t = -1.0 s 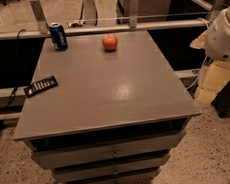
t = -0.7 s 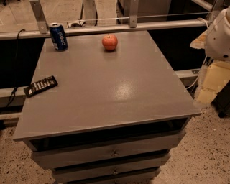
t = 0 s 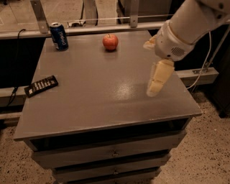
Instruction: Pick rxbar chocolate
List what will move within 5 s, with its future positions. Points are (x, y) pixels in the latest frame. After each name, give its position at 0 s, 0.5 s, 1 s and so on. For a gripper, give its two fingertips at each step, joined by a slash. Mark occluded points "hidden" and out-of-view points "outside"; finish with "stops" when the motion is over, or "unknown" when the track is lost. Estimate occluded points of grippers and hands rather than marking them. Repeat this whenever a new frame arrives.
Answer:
robot gripper: (151, 95)/(144, 46) (116, 93)/(112, 52) (95, 91)/(94, 52) (82, 87)/(83, 49) (65, 83)/(69, 47) (52, 85)/(59, 50) (45, 86)/(54, 52) (47, 91)/(55, 59) (49, 97)/(57, 65) (48, 94)/(54, 72) (48, 89)/(50, 75)

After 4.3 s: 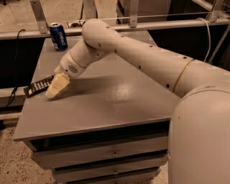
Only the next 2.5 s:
black rxbar chocolate bar: (41, 86) (39, 88) (36, 89) (38, 88) (55, 76) (64, 62)
robot gripper: (49, 96)/(55, 71) (48, 91)/(51, 74) (48, 86)/(48, 78) (50, 79)/(48, 76) (59, 64)/(56, 60) (64, 48)/(62, 45)

